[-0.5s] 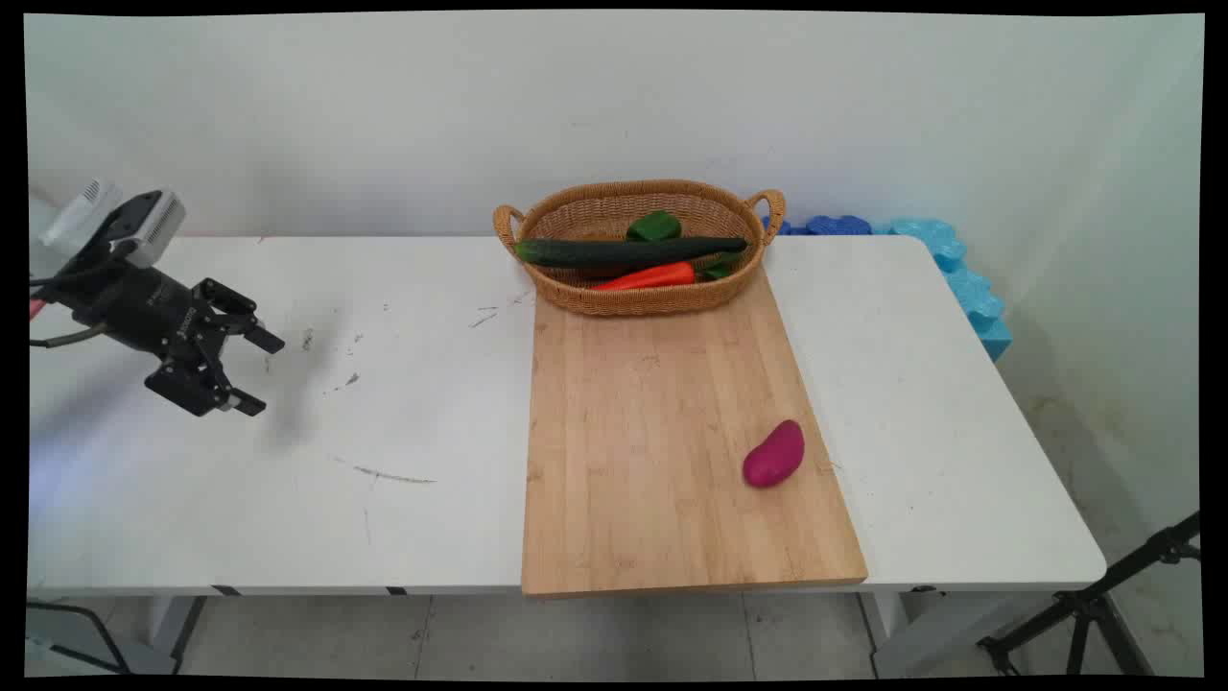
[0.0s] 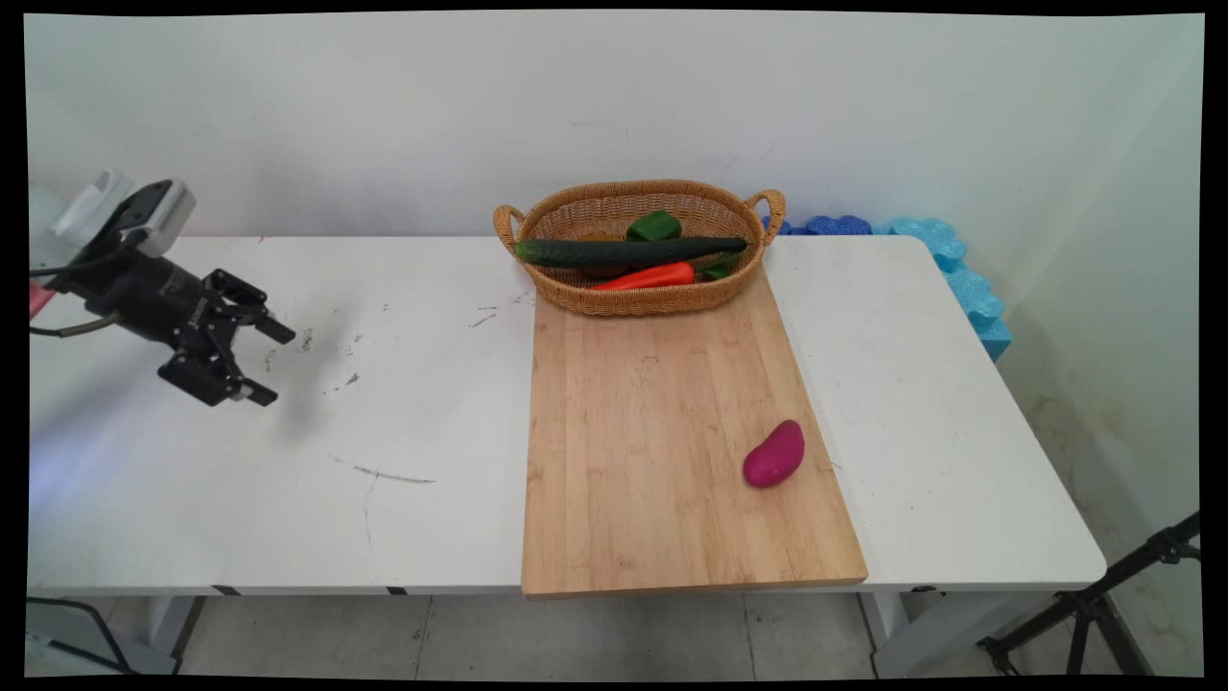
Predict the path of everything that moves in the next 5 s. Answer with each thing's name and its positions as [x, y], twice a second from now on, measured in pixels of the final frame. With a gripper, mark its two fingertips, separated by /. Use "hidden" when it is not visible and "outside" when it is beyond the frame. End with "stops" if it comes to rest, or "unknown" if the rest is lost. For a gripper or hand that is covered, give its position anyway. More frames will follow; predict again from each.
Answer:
robot gripper: [294, 336]/[274, 397] [358, 299]/[349, 357] [422, 263]/[424, 318] [485, 228]/[496, 280] [535, 229]/[543, 274] [586, 230]/[591, 269] [605, 229]/[608, 262] [609, 227]/[611, 256] [613, 225]/[613, 249] [621, 229]/[619, 252] [632, 257]/[630, 280]

